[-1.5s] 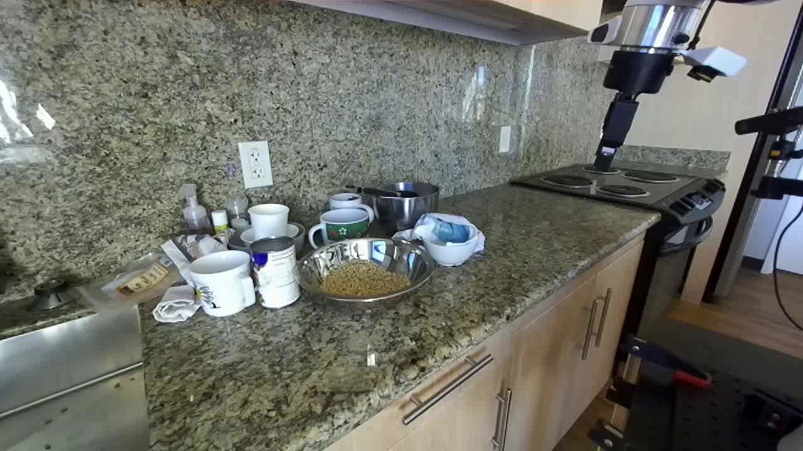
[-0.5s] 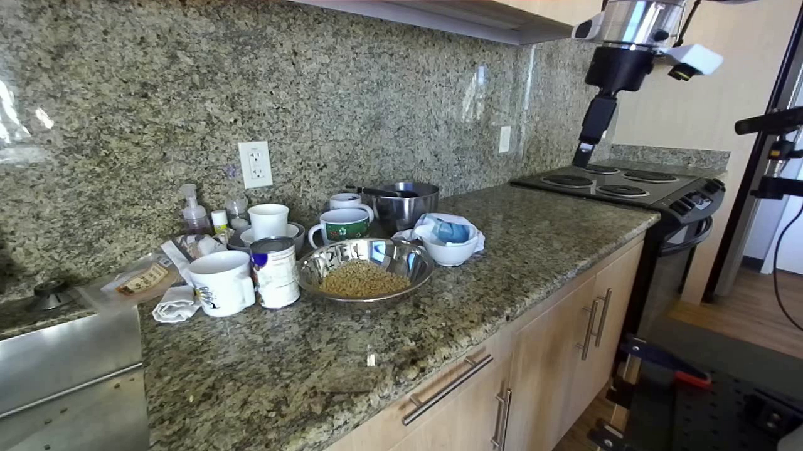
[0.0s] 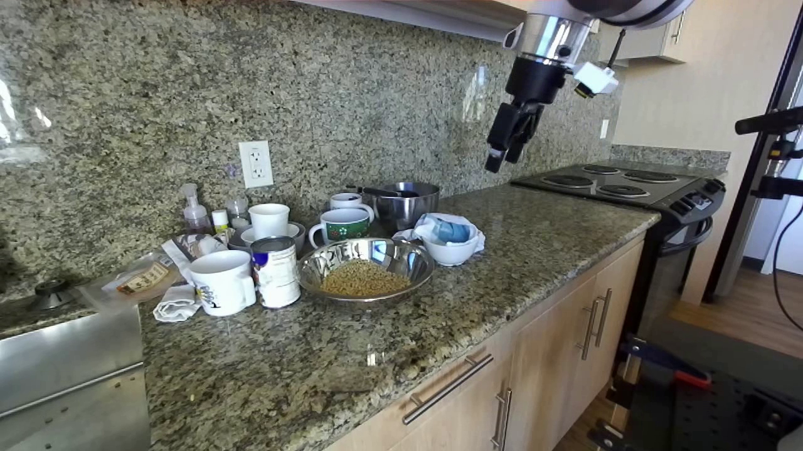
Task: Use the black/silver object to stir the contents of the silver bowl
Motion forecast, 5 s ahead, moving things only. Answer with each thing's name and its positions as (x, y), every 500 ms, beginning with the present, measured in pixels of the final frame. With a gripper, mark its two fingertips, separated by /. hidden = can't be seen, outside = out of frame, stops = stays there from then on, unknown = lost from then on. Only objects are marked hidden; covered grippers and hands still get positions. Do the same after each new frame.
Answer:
gripper: (510, 160)/(493, 169) (465, 176)/(434, 176) (426, 178)/(389, 168) (411, 189)/(375, 175) (411, 190)/(374, 180) (402, 201)/(365, 189) (390, 206)/(356, 187) (385, 202)/(356, 177) (380, 208)/(354, 182) (377, 200)/(356, 173) (380, 203)/(361, 176)

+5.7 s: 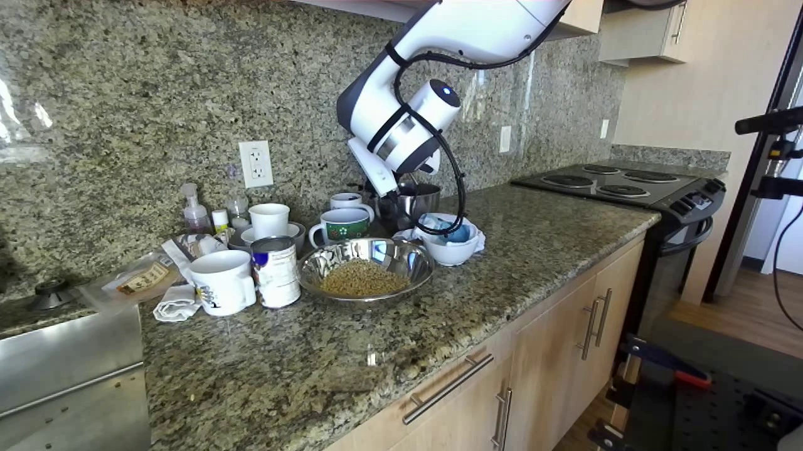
black and silver tongs: (383, 192) (383, 191) (374, 188) (355, 177) (331, 172) (319, 178) (320, 187) (322, 191) (325, 190) (327, 187) (335, 182)
gripper: (375, 197)/(368, 187) (376, 193)/(372, 187) (364, 190)/(360, 184) (355, 181)/(350, 175) (327, 172)/(320, 166) (316, 181)/(308, 175) (320, 187)/(312, 181) (320, 190)/(312, 184) (324, 190)/(316, 184) (324, 185)/(316, 179) (333, 171)/(324, 165)

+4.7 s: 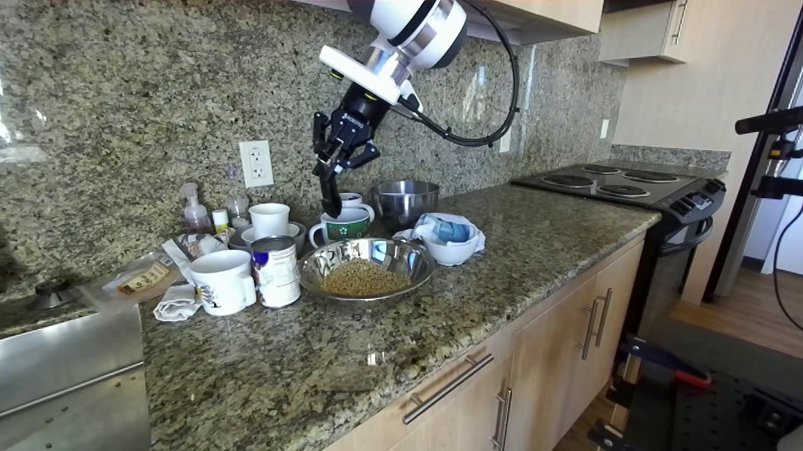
black and silver tongs: (327, 187) (342, 178) (354, 192) (362, 218) (369, 242) (371, 246) (356, 236) (337, 229) (332, 237) (344, 246) (368, 245)
gripper: (326, 182)/(318, 176) (340, 163)/(331, 156) (354, 163)/(343, 157) (363, 193)/(352, 188) (370, 220)/(359, 216) (373, 221)/(363, 217) (356, 219)/(347, 214) (336, 212)/(327, 206) (332, 215)/(322, 210) (345, 227)/(334, 223) (364, 222)/(354, 220)

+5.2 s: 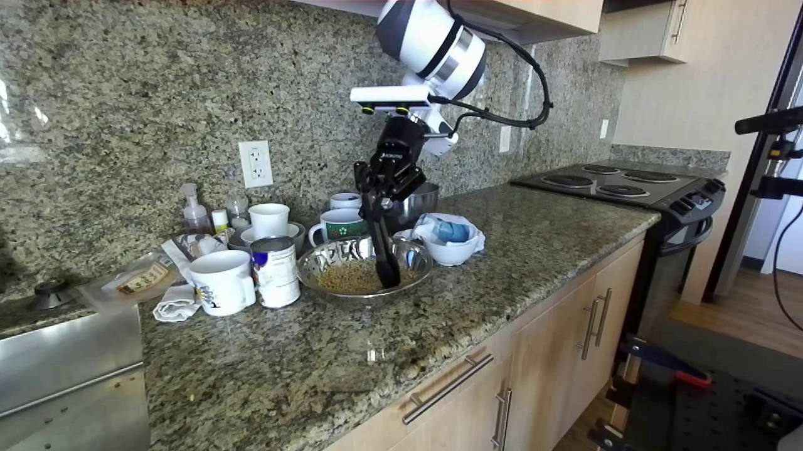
black and silver tongs: (380, 244) (366, 243) (353, 242) (346, 244) (356, 244) (374, 242) (375, 221) (373, 195) (370, 169) (380, 155) (391, 143)
gripper: (374, 221)/(364, 219) (360, 224)/(351, 220) (340, 229)/(332, 225) (334, 230)/(325, 225) (351, 227)/(342, 224) (368, 227)/(359, 225) (357, 223)/(349, 219) (353, 188)/(346, 183) (362, 153)/(356, 148) (371, 143)/(367, 137) (382, 137)/(380, 130)

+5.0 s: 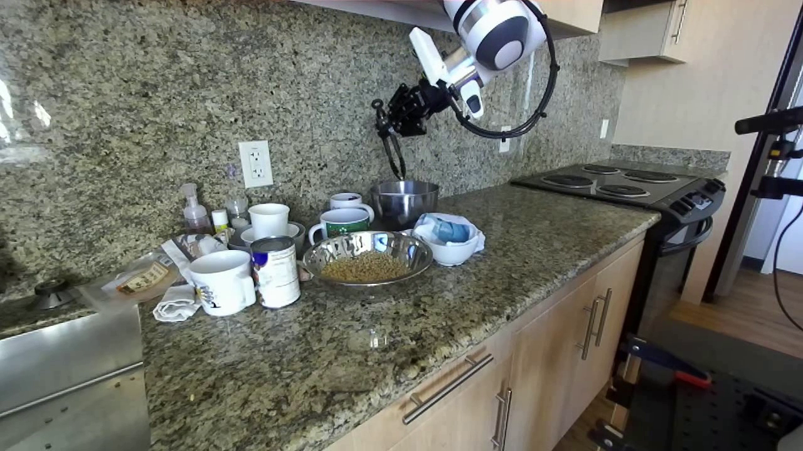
black and silver tongs: (391, 143) (397, 156) (398, 165) (400, 167) (400, 173) (376, 198) stops
gripper: (382, 137)/(380, 130) (388, 151)/(386, 144) (388, 164)/(386, 157) (390, 164)/(389, 157) (394, 167)/(393, 161) (395, 182)/(390, 162) (397, 185)/(389, 157) (388, 178)/(374, 150) (389, 176)/(362, 153) (413, 183)/(371, 169) unknown

